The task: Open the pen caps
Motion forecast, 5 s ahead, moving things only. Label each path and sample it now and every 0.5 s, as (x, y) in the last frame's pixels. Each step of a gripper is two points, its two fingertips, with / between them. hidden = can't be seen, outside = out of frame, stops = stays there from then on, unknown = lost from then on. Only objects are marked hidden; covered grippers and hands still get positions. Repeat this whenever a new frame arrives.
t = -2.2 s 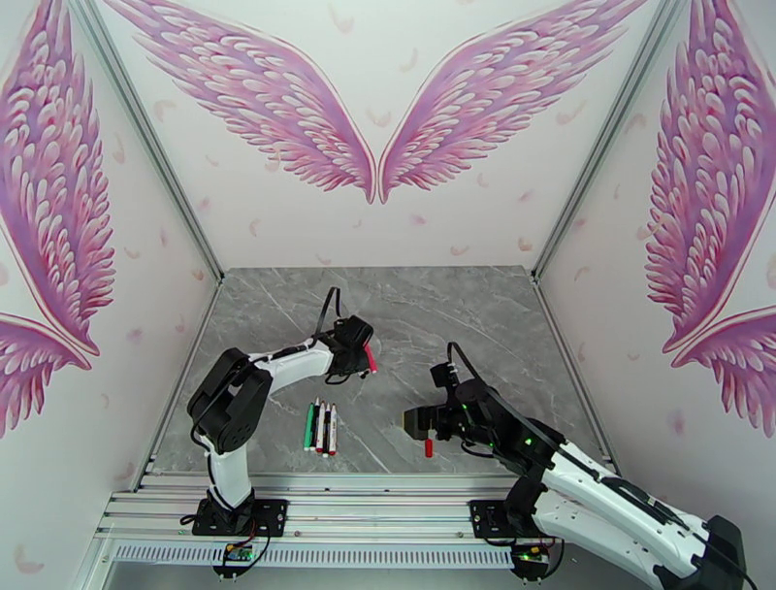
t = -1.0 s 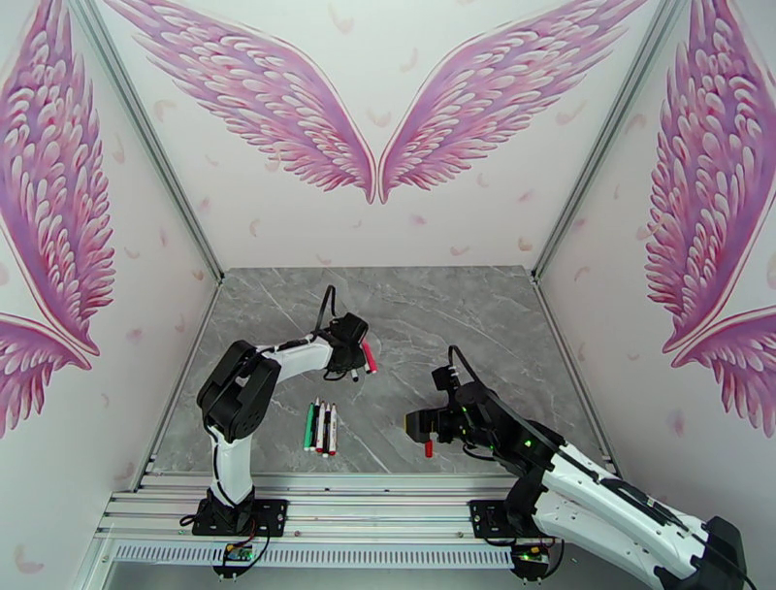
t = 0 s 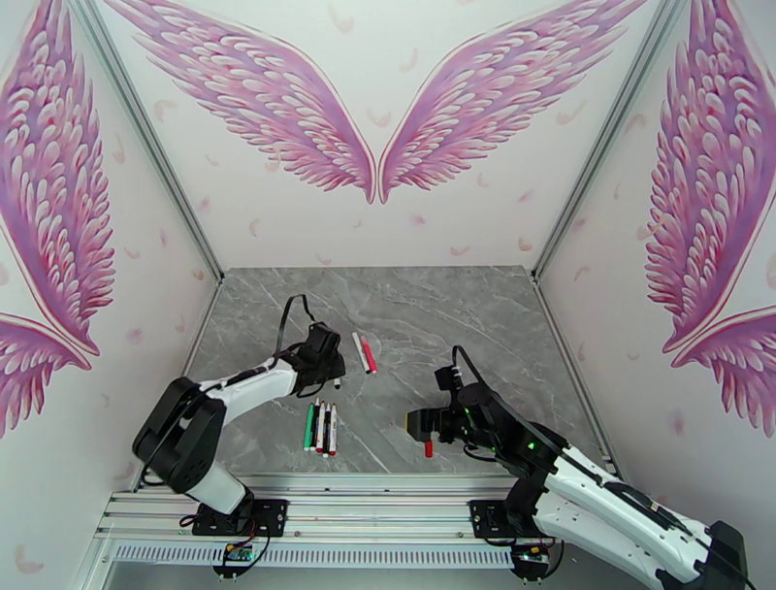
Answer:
black-tipped marker with printed label: (335, 365) (354, 392) (371, 410) (375, 412) (378, 414) (380, 414) (382, 413) (381, 412) (381, 410) (385, 409) (388, 407)
left gripper: (331, 369)/(339, 368) (349, 397)/(356, 399) (366, 416)/(372, 419) (371, 418)/(377, 422) (373, 419)/(380, 422) (376, 419)/(382, 422) (377, 419)/(383, 422) (377, 418)/(384, 421) (378, 418)/(387, 421) (382, 414)/(391, 418) (386, 411)/(395, 415)
right gripper: (406, 419)/(407, 429) (392, 396)/(393, 407) (379, 381)/(380, 393) (378, 378)/(379, 390) (376, 380)/(377, 391) (378, 381)/(379, 391) (381, 381)/(382, 388) (382, 380)/(383, 387) (382, 379)/(383, 386) (387, 376)/(388, 383) (392, 373)/(392, 381)

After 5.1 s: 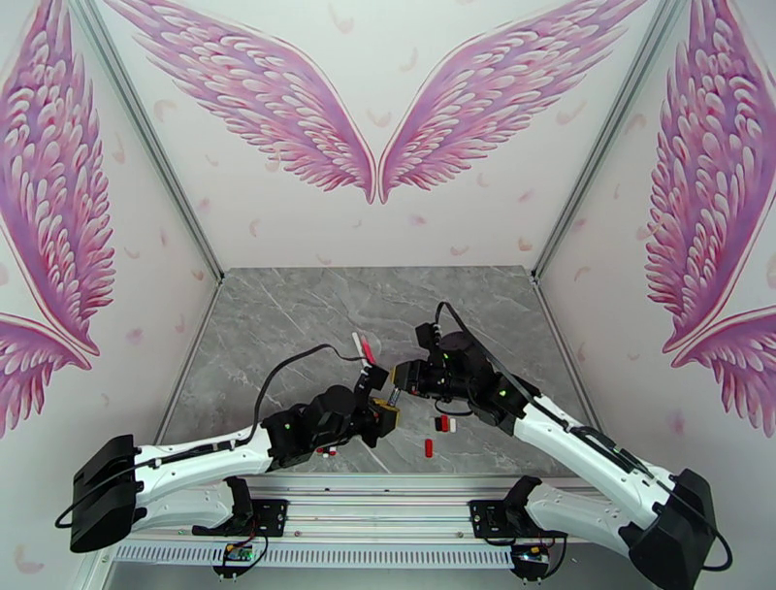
left gripper: (387, 410)/(395, 414) (388, 409)/(397, 412) (389, 407)/(398, 410) (389, 407)/(398, 411) (383, 413)/(392, 418) (380, 414)/(388, 420) (378, 415)/(386, 420) (376, 415)/(384, 420) stops
right gripper: (393, 373)/(393, 380) (395, 371)/(395, 378) (398, 369)/(398, 377) (402, 364)/(402, 371) (414, 343)/(414, 349) (421, 365)/(422, 371) (428, 398)/(430, 403) (435, 430)/(439, 435) (434, 439)/(439, 444) stops

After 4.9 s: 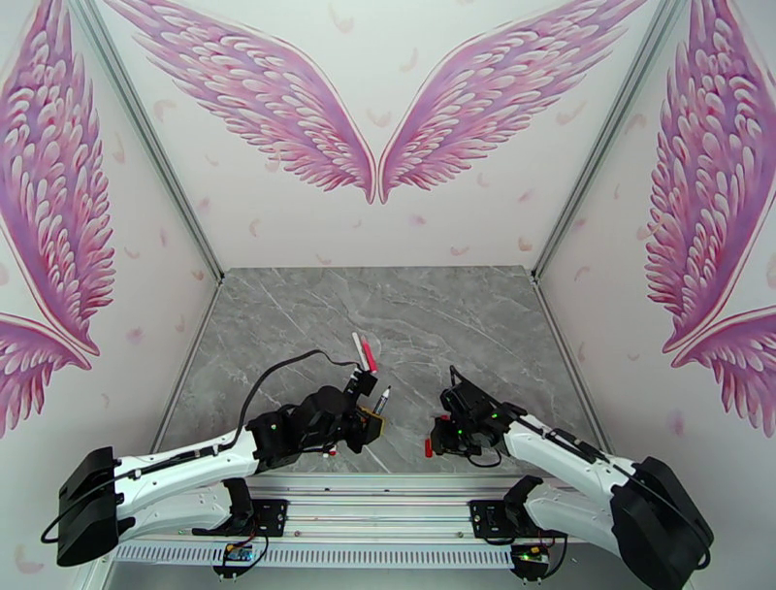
black-tipped marker with printed label: (378, 412) (366, 409) hidden hidden (339, 430) (339, 430) (339, 430) hidden (339, 430) stops
left gripper: (373, 416)/(382, 421) (361, 416)/(370, 419) (348, 430)/(356, 431) (342, 433)/(350, 434) (338, 435)/(347, 435) (336, 435)/(346, 435) (334, 434)/(348, 434) (335, 429)/(350, 429) (339, 396)/(353, 396) (344, 367)/(358, 365) (355, 357)/(369, 354)
right gripper: (432, 439)/(440, 446) (427, 421)/(429, 432) (411, 419)/(412, 430) (417, 420)/(418, 431) stops

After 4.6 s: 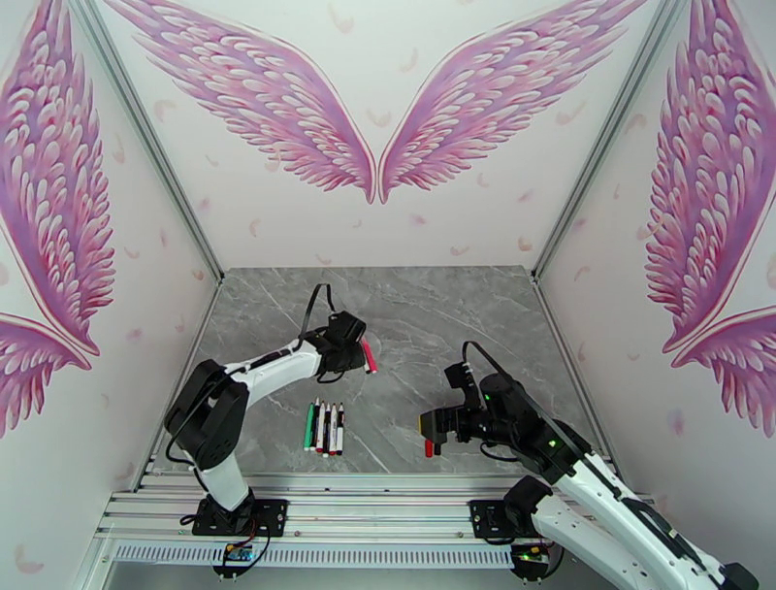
white marker: (363, 356) (363, 356) (363, 356) (350, 356) (338, 356) (355, 371) (372, 387) (392, 412) (403, 424) stops
white pen cap: hidden hidden hidden hidden hidden hidden (387, 374) (403, 390) (415, 400) stops
left gripper: (346, 362)/(359, 359) (356, 357)/(368, 354) (358, 357)/(366, 354) (346, 357)/(355, 356) (335, 357)/(343, 357) (350, 374)/(358, 376) (366, 391)/(373, 394) (388, 413)/(395, 416) (399, 422)/(406, 426) stops
right gripper: (420, 420)/(421, 431) (420, 416)/(421, 427) (421, 416)/(422, 427) (421, 417)/(423, 428) (422, 418)/(423, 429) (419, 406)/(420, 417) (416, 394)/(416, 406) (410, 388)/(410, 400) stops

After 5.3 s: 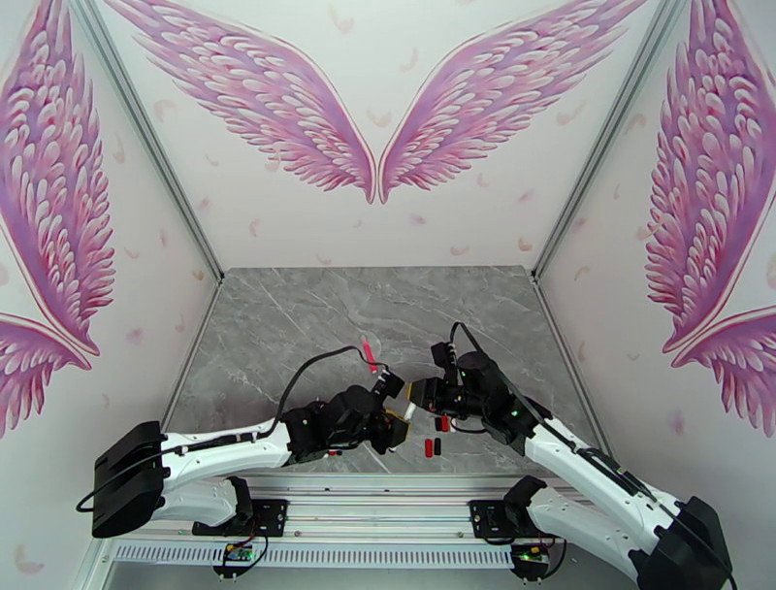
white marker: (405, 424) (402, 421) (401, 419) (407, 413) (413, 419) (400, 413) (391, 407) (385, 408) (386, 410) (389, 413) (392, 415)
left gripper: (401, 422)/(409, 426) (399, 424)/(407, 428) (399, 423)/(407, 428) (405, 416)/(413, 421) (409, 424)/(418, 429) (395, 420)/(404, 425) (386, 414)/(394, 419) (381, 416)/(390, 421) (381, 417)/(390, 422) (384, 419)/(393, 424) (387, 421)/(395, 426)
right gripper: (410, 390)/(410, 397) (408, 387)/(408, 394) (406, 384)/(406, 392) (416, 377)/(416, 384) (430, 367)/(430, 374) (437, 370)/(437, 376) (444, 413)/(446, 419) (447, 435)/(450, 440) (447, 440)/(451, 444) stops

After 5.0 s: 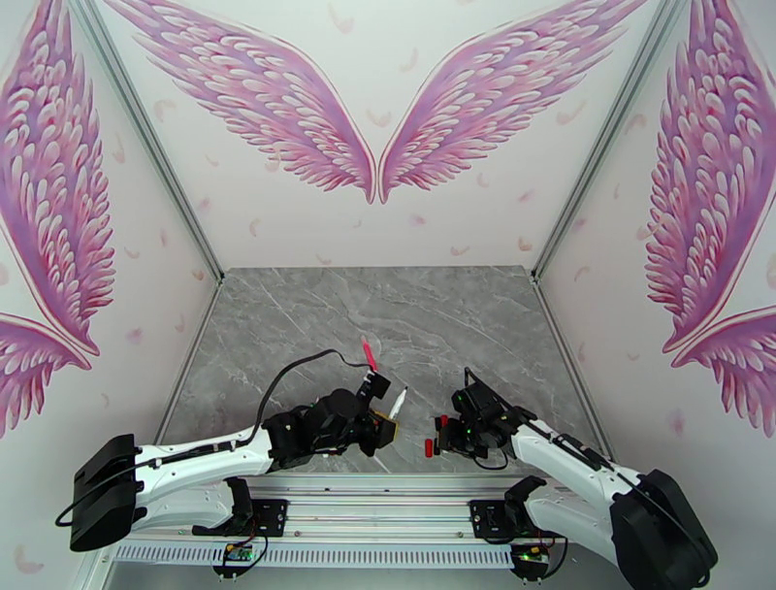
white marker: (392, 415) (392, 415) hidden hidden hidden hidden hidden hidden hidden hidden (348, 431)
left gripper: (387, 421)/(395, 426) (387, 421)/(395, 426) (375, 427)/(384, 430) (364, 433)/(372, 434) (354, 435)/(362, 435) (348, 436)/(356, 436) (346, 436)/(354, 436) (344, 436)/(353, 436) (341, 435)/(355, 435) (341, 433)/(355, 433) (353, 397)/(367, 397)
right gripper: (445, 442)/(451, 446) (443, 441)/(453, 446) (429, 430)/(435, 438) (418, 422)/(419, 433) (416, 424)/(417, 435) (418, 423)/(419, 434) stops

